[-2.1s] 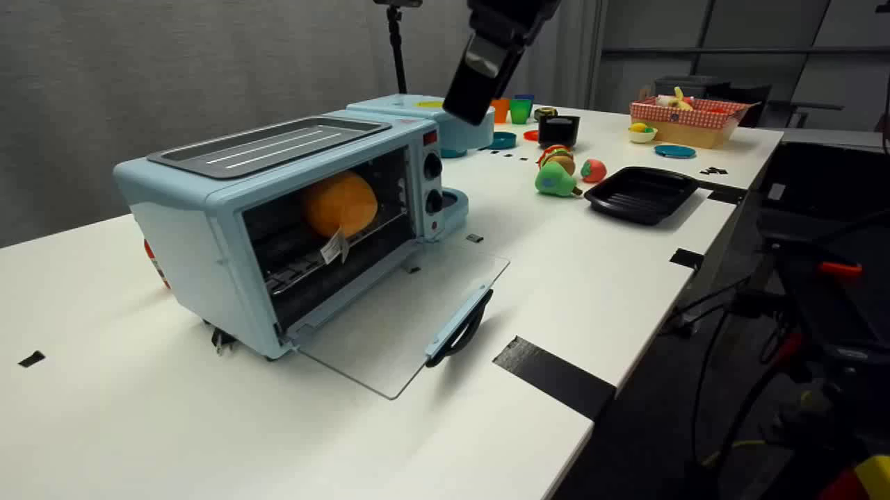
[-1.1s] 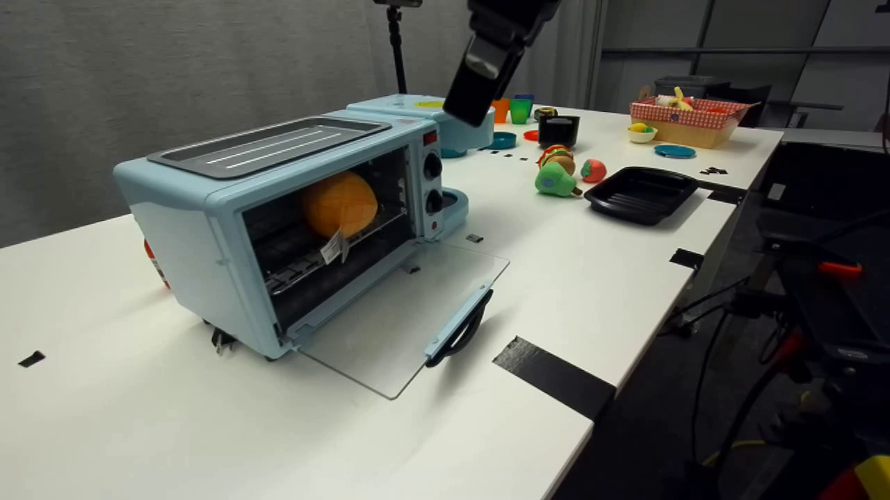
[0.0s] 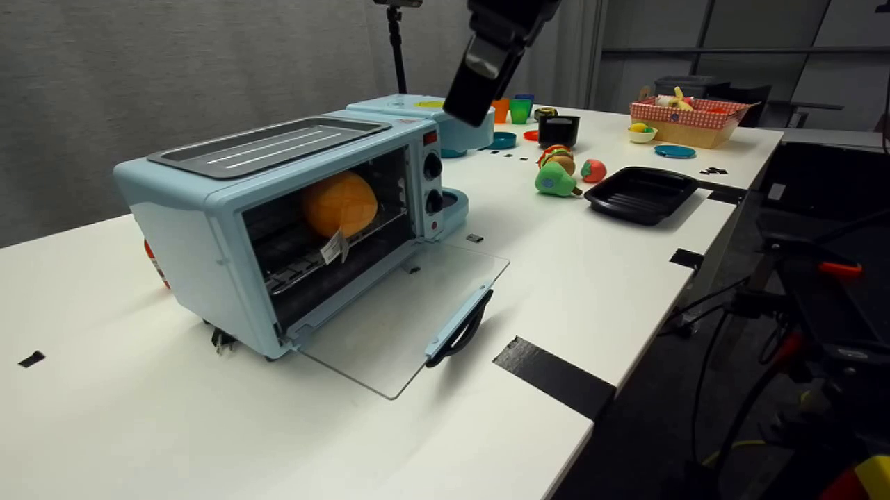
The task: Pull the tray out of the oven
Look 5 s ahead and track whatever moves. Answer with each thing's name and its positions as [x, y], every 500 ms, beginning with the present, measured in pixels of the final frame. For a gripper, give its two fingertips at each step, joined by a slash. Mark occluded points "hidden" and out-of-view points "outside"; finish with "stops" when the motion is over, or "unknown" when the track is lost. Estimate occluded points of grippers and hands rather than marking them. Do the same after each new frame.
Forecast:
black robot gripper: [460, 118]/[474, 107] [471, 138]/[483, 125] [528, 207]/[538, 183] [530, 251]/[541, 224] [509, 261]/[521, 235] [496, 258]/[510, 232] [444, 258]/[472, 228] [374, 272]/[429, 233] [335, 267]/[402, 233] [297, 260]/[371, 226] [273, 268]/[350, 229]

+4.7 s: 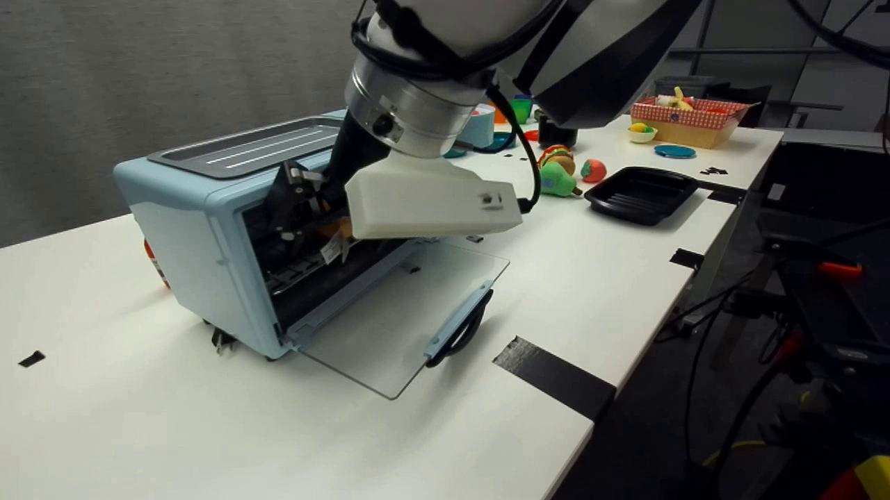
wire oven tray: [314, 240] [314, 240] [314, 240] [314, 240] [315, 240] [322, 241] [332, 245] [346, 250] [361, 256] [377, 261] [403, 281]
orange plush pineapple: [338, 204] [338, 204] [336, 203] [335, 203] hidden hidden [373, 197] [386, 201] [403, 205] [421, 210] [363, 271]
black robot gripper: [277, 258]/[355, 222] [270, 276]/[345, 236] [265, 276]/[333, 241] [272, 271]/[313, 249] [279, 270]/[297, 261] [285, 281]/[298, 273] [301, 285]/[314, 277] [322, 292]/[334, 283] [343, 299]/[355, 291] [364, 307]/[377, 298] [409, 345]/[422, 335]

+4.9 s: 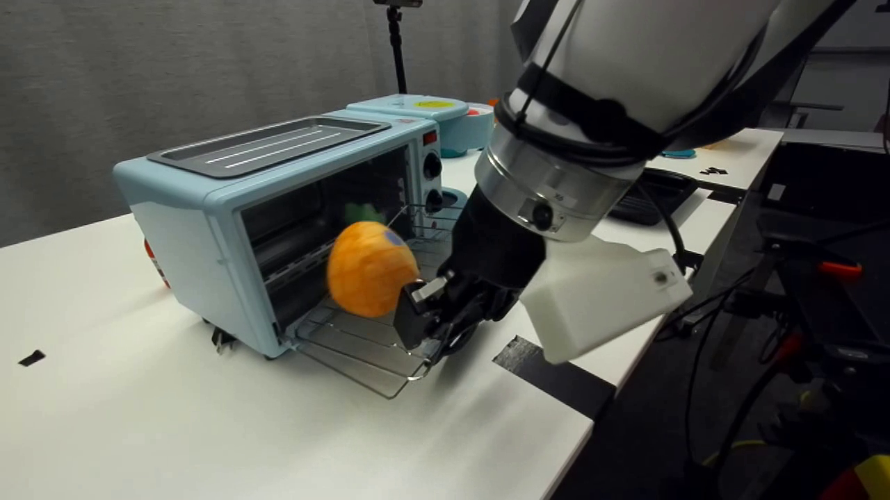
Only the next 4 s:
wire oven tray: [400, 279] [420, 293] [398, 315] stops
orange plush pineapple: [371, 265] [310, 305] [310, 315] [330, 310] [350, 304] stops
black robot gripper: [406, 342]/[419, 332] [428, 363]/[442, 351] [423, 368]/[460, 339] [407, 340]/[472, 314] [392, 311]/[484, 289] [388, 229]/[483, 215] [388, 162]/[487, 160] stops

